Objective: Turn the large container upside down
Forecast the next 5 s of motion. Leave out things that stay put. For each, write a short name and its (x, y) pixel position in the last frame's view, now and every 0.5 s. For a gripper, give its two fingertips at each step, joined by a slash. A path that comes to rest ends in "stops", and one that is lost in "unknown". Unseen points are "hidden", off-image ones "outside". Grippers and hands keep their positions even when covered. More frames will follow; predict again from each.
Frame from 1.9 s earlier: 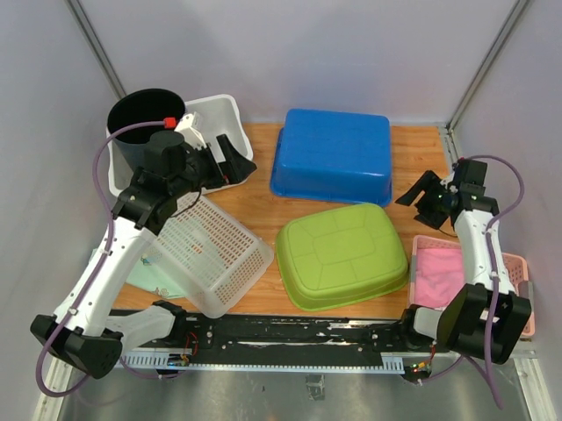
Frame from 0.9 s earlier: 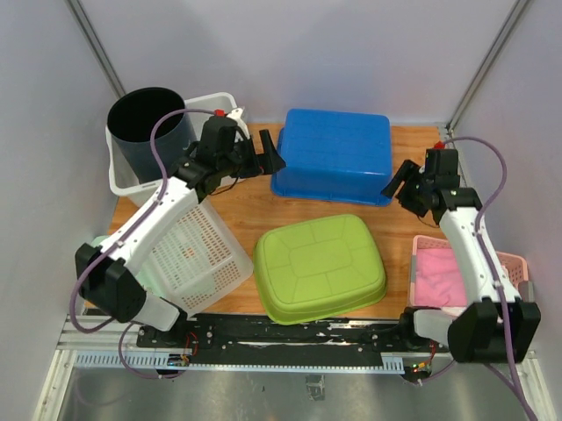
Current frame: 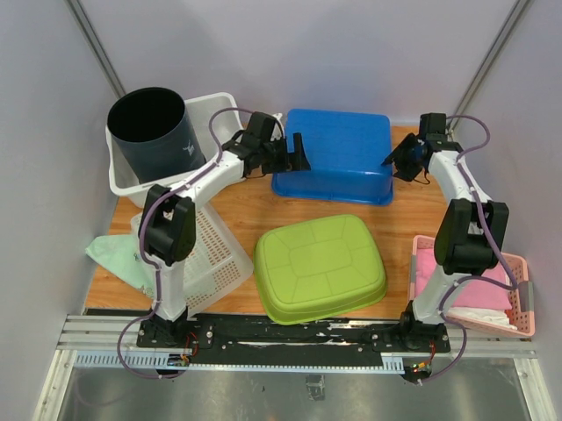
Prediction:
blue plastic tub: (334, 156) (344, 154) (344, 154) (348, 156) (357, 159) (357, 159) (357, 159) (361, 158) (368, 156) stops
robot's left gripper: (286, 171)/(310, 168) (317, 205)/(341, 209) (287, 148)/(312, 145) (298, 171)/(321, 170) (330, 197)/(351, 204) (296, 125)/(319, 123) (297, 132)/(317, 130) (304, 126)/(322, 128) (311, 148)/(328, 152) (333, 167)/(347, 176) (316, 157)/(335, 164)
robot's right gripper: (385, 165)/(395, 175) (399, 158)/(408, 167) (410, 170)/(424, 183) (397, 190)/(411, 202) (415, 184)/(427, 197) (411, 180)/(421, 194) (395, 188)/(404, 201) (391, 186)/(400, 198) (398, 177)/(407, 189) (403, 173)/(414, 189) (368, 166)/(382, 179)

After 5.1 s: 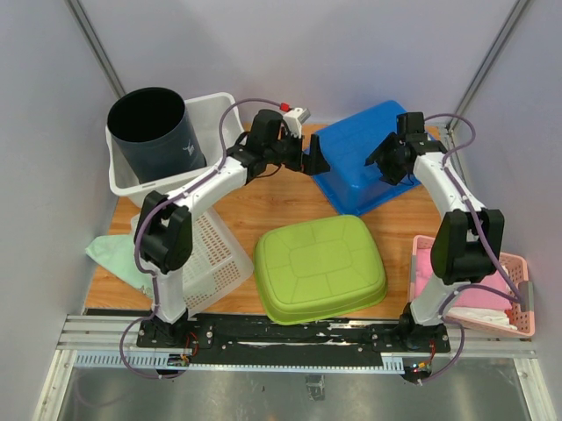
blue plastic tub: (371, 157) (373, 157) (380, 166) (387, 175) (388, 176) (386, 172) (388, 172) (397, 178) (402, 179) (415, 181) (415, 182)
robot's left gripper: (309, 161)/(330, 168) (301, 162)/(322, 169) (299, 166)/(321, 172) (310, 166)/(331, 170) (323, 168)/(342, 169) (330, 179)/(347, 182) (338, 219)/(355, 225) (327, 178)/(345, 183) (338, 193)/(356, 194) (368, 214)/(382, 222) (303, 178)/(326, 187)
robot's right gripper: (366, 165)/(380, 178) (371, 178)/(383, 188) (394, 188)/(405, 194) (413, 198)/(427, 204) (421, 182)/(435, 195) (413, 178)/(422, 189) (421, 180)/(429, 188) (441, 188)/(454, 196) (447, 189)/(465, 202) (440, 187)/(458, 200) (356, 176)/(373, 179)

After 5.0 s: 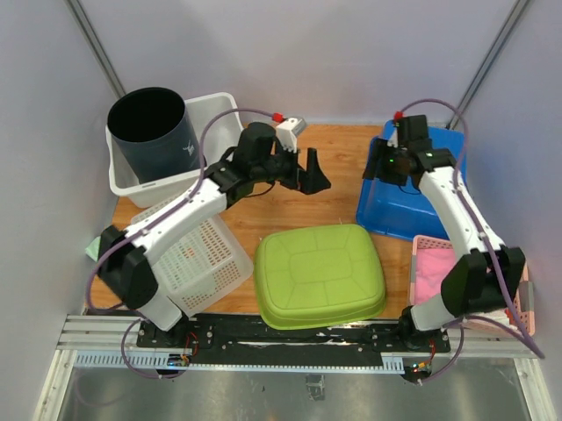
blue plastic tub: (414, 182) (420, 182) (431, 183) stops
green plastic tub: (320, 276) (320, 276) (320, 276) (320, 276) (320, 276) (316, 241) (314, 231) (312, 229) (309, 216) stops
robot's left gripper: (308, 177)/(331, 185) (279, 204)/(304, 212) (277, 203)/(302, 212) (262, 233)/(287, 242) (266, 240)/(291, 247) (263, 237)/(288, 244) (259, 210)/(286, 215) (265, 228)/(289, 234) (283, 220)/(305, 224) (273, 208)/(297, 212) (259, 243)/(283, 245)
robot's right gripper: (363, 176)/(381, 180) (367, 189)/(384, 191) (372, 194)/(392, 194) (366, 266)/(387, 268) (374, 265)/(380, 267) (352, 195)/(355, 196) (358, 193)/(374, 197) (349, 240)/(361, 245) (348, 180)/(355, 184) (351, 197)/(367, 202) (324, 258)/(346, 253)

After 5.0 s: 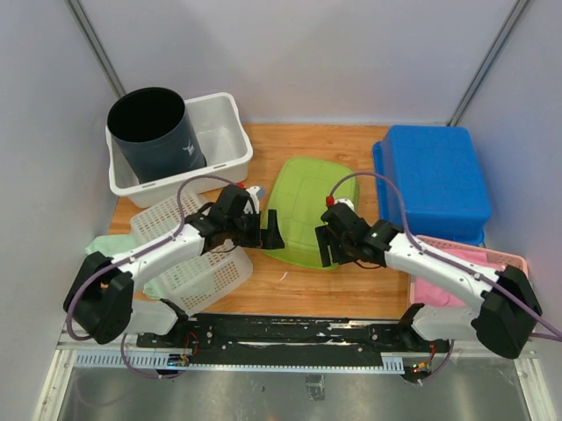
green plastic tub: (311, 212) (320, 184) (332, 161) (335, 156) stops
white perforated basket: (191, 253) (191, 253) (191, 253) (191, 253) (191, 253) (191, 253) (199, 252) (249, 248) (286, 248) (306, 254) (330, 269)
mint green printed cloth: (145, 263) (145, 263) (145, 263) (145, 263) (145, 263) (145, 263) (150, 263) (183, 263) (211, 265) (222, 264) (241, 262)
robot's left gripper: (259, 243)/(284, 245) (289, 211)/(312, 212) (307, 187)/(329, 188) (307, 183)/(330, 185) (234, 186)/(265, 184) (189, 217)/(220, 202) (171, 208)/(202, 188) (185, 204)/(217, 189) (211, 215)/(241, 207) (247, 222)/(273, 216) (293, 222)/(317, 219)
robot's right gripper: (324, 258)/(347, 253) (343, 217)/(366, 216) (362, 217)/(384, 221) (373, 211)/(394, 216) (331, 223)/(351, 223) (231, 242)/(249, 233) (225, 252)/(242, 243) (298, 242)/(316, 237) (348, 239)/(368, 236) (356, 250)/(375, 246) (359, 267)/(378, 265)

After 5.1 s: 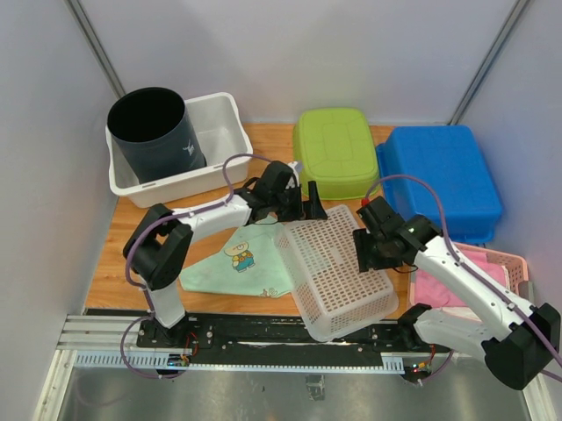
white perforated basket: (336, 273) (339, 270) (343, 267) (352, 260) stops
mint green printed cloth: (247, 261) (249, 259) (251, 258) (256, 257) stops
dark blue cylindrical bin: (155, 136) (155, 136) (155, 136) (155, 136) (155, 136) (155, 136) (154, 138) (154, 142) (157, 126) (194, 136) (241, 196)
robot's left gripper: (303, 220)/(327, 217) (294, 189)/(322, 188) (207, 192)/(237, 181) (206, 203)/(236, 192) (207, 183)/(239, 174) (161, 102)/(196, 91) (171, 114)/(196, 108) (184, 116)/(184, 116) (167, 88)/(167, 88) (208, 104)/(208, 104) (231, 173)/(231, 173)
robot's right gripper: (361, 269)/(380, 266) (348, 257)/(371, 252) (272, 254)/(282, 247) (316, 231)/(320, 231) (307, 216)/(318, 215) (318, 220)/(340, 217) (319, 216)/(341, 212) (320, 217)/(340, 213) (320, 219)/(339, 217) (344, 208)/(367, 208) (337, 192)/(356, 197)

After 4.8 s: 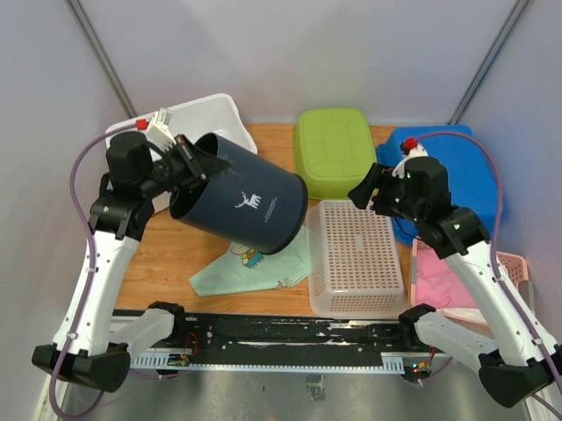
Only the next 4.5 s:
dark blue cylindrical bin: (239, 195) (247, 200) (253, 201) (261, 210) (260, 226) (232, 240) (209, 246) (195, 256) stops
robot's left gripper: (228, 163)/(229, 162) (232, 173)/(232, 173) (227, 169)/(228, 169) (198, 173)/(217, 159) (156, 151)/(189, 137) (125, 113)/(162, 96) (113, 116)/(152, 97) (142, 113)/(179, 99) (177, 122)/(210, 113) (188, 135)/(221, 128)
robot's right gripper: (350, 193)/(371, 198) (310, 207)/(320, 215) (309, 205)/(309, 206) (317, 194)/(318, 194) (274, 195)/(276, 194) (206, 244)/(207, 242) (169, 252)/(170, 250) (164, 286)/(171, 255) (253, 223)/(271, 202) (262, 169)/(283, 168)

